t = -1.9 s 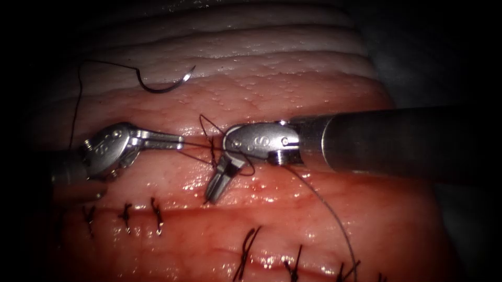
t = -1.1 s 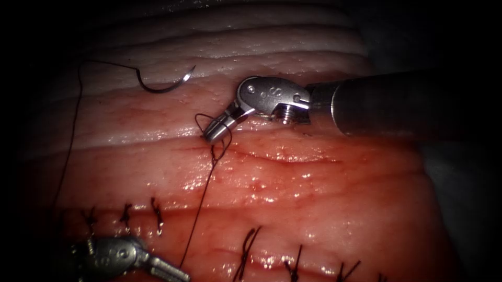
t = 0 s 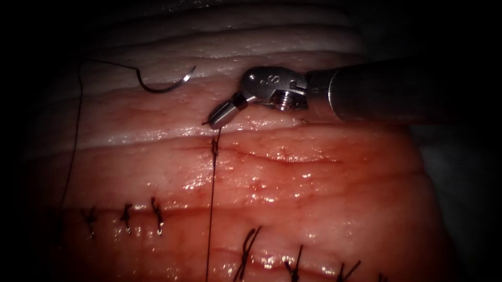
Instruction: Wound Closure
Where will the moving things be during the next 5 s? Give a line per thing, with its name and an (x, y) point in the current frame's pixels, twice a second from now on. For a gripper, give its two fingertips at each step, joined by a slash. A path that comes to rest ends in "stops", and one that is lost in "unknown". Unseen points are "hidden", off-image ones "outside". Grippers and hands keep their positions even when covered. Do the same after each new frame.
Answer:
black suture thread: (126, 166) (130, 169) (137, 170) (150, 177) (169, 177) (176, 168) (174, 164) (175, 162) stops
left gripper: outside outside outside (215, 207)/(210, 216) (223, 108)/(221, 117) (228, 77)/(225, 86) (207, 79)/(206, 87) (187, 103)/(185, 112) (186, 146)/(184, 154) (201, 155)/(199, 164) (216, 143)/(215, 151)
right gripper: (208, 122)/(213, 128) (199, 117)/(204, 123) (217, 96)/(225, 122) (220, 103)/(226, 127) (184, 137)/(185, 143) (156, 141)/(156, 149) (166, 125)/(166, 132) (185, 113)/(184, 120) (200, 108)/(198, 115) (219, 102)/(206, 115) (237, 97)/(211, 117)

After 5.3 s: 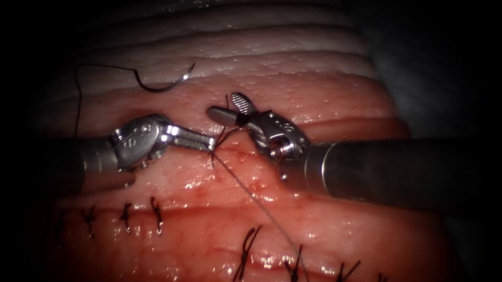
black suture thread: (178, 164) (176, 163) (168, 159) (162, 149) (157, 139) (152, 131) (152, 131) (150, 131) (147, 132) (170, 133) (195, 134)
left gripper: (216, 140)/(213, 149) (210, 138)/(209, 145) (195, 109)/(194, 117) outside outside outside outside outside outside outside outside
right gripper: (235, 94)/(207, 111) (219, 101)/(201, 115) (203, 110)/(199, 115) (204, 125)/(200, 131) (204, 140)/(200, 146) (204, 154)/(200, 160) (201, 159)/(198, 166) (197, 164)/(193, 172) (192, 170)/(188, 178) (208, 158)/(192, 195) (240, 141)/(221, 181)

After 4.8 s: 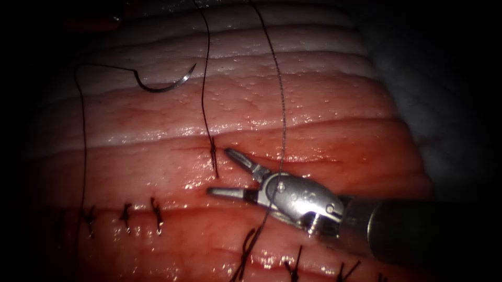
black suture thread: (188, 134) (206, 134) (213, 131) (217, 130) (217, 132) (219, 136) (224, 139) (228, 140) (240, 138) (251, 140) (262, 149)
left gripper: outside outside outside (162, 19)/(165, 29) (159, 26)/(161, 36) (162, 31)/(164, 43) (175, 34)/(178, 48) (183, 36)/(186, 49) (217, 28)/(219, 40) (261, 31)/(262, 42) (320, 51)/(320, 60)
right gripper: (225, 150)/(207, 191) (261, 127)/(242, 167) (244, 121)/(225, 158) (229, 118)/(209, 153) (211, 119)/(192, 154) (195, 114)/(176, 148) (187, 112)/(170, 143) (194, 110)/(182, 130) (264, 96)/(246, 125) (333, 85)/(314, 114) (400, 77)/(387, 95)

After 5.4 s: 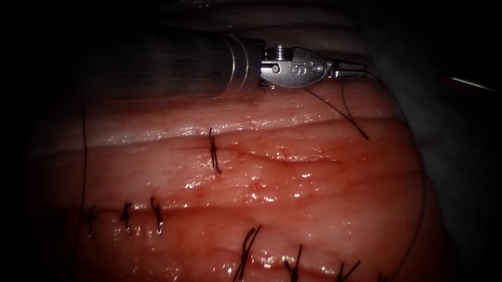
left gripper: (366, 67)/(366, 74) (316, 36)/(321, 85) (265, 5)/(275, 95) (236, 105)/(241, 167) (226, 159)/(228, 191) (226, 165)/(229, 184) (220, 159)/(223, 175) (210, 152)/(213, 164) (201, 146)/(202, 153) (203, 145)/(205, 152) (207, 146)/(209, 154)
right gripper: (454, 70)/(446, 79) (400, 70)/(382, 94) (347, 69)/(319, 109) (311, 92)/(293, 124) (296, 104)/(282, 132) (293, 108)/(279, 136) (274, 115)/(261, 145) (244, 124)/(234, 159) (214, 132)/(206, 173) (187, 128)/(180, 168) (179, 125)/(172, 165)

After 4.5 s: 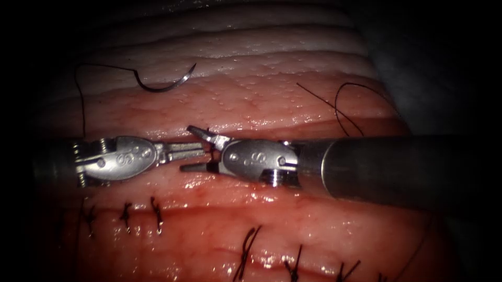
curved suture needle: (166, 84) (166, 84) (166, 84) (166, 84) (166, 84) (166, 84) (166, 84) (166, 84) (167, 82) (179, 80) (222, 97)
black suture thread: (278, 155) (278, 155) (278, 155) (278, 155) (278, 155) (278, 155) (278, 155) (278, 155) (278, 155) (279, 153) (281, 143)
left gripper: (203, 145)/(205, 152) (207, 146)/(209, 154) (206, 153)/(208, 159) (211, 195)/(212, 201) (211, 223)/(212, 240) (193, 189)/(197, 245) (181, 104)/(194, 159) (181, 53)/(199, 92) (184, 63)/(196, 89) (206, 79)/(208, 88) (258, 126)/(258, 139)
right gripper: (187, 128)/(180, 168) (179, 125)/(172, 165) (168, 134)/(166, 141) (228, 112)/(220, 138) (277, 94)/(263, 136) (277, 93)/(264, 135) (281, 92)/(267, 135) (277, 94)/(263, 138) (275, 99)/(262, 142) (278, 106)/(269, 148) (293, 112)/(286, 143)

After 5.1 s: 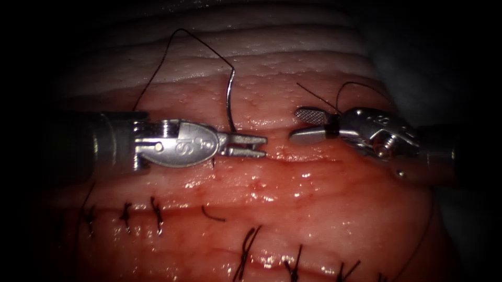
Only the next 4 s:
curved suture needle: (231, 107) (242, 132) (243, 146) (249, 154) (256, 164) (264, 158) (269, 127) (263, 122) (256, 116)
black suture thread: (282, 143) (284, 142) (284, 144) (285, 146) (286, 147) (289, 144) (292, 136) (291, 140) (290, 145)
left gripper: (267, 140)/(266, 154) (271, 172)/(270, 187) (271, 190)/(270, 204) (277, 196)/(276, 210) (277, 187)/(276, 222) (265, 168)/(265, 216) (252, 171)/(253, 180) (249, 174)/(250, 183) (246, 177)/(248, 185)
right gripper: (296, 113)/(289, 137) (271, 119)/(279, 133) (241, 131)/(249, 145) (230, 139)/(240, 151) (225, 146)/(233, 156) (235, 132)/(237, 140) (247, 94)/(247, 105) (242, 88)/(241, 99) (236, 82)/(235, 94)

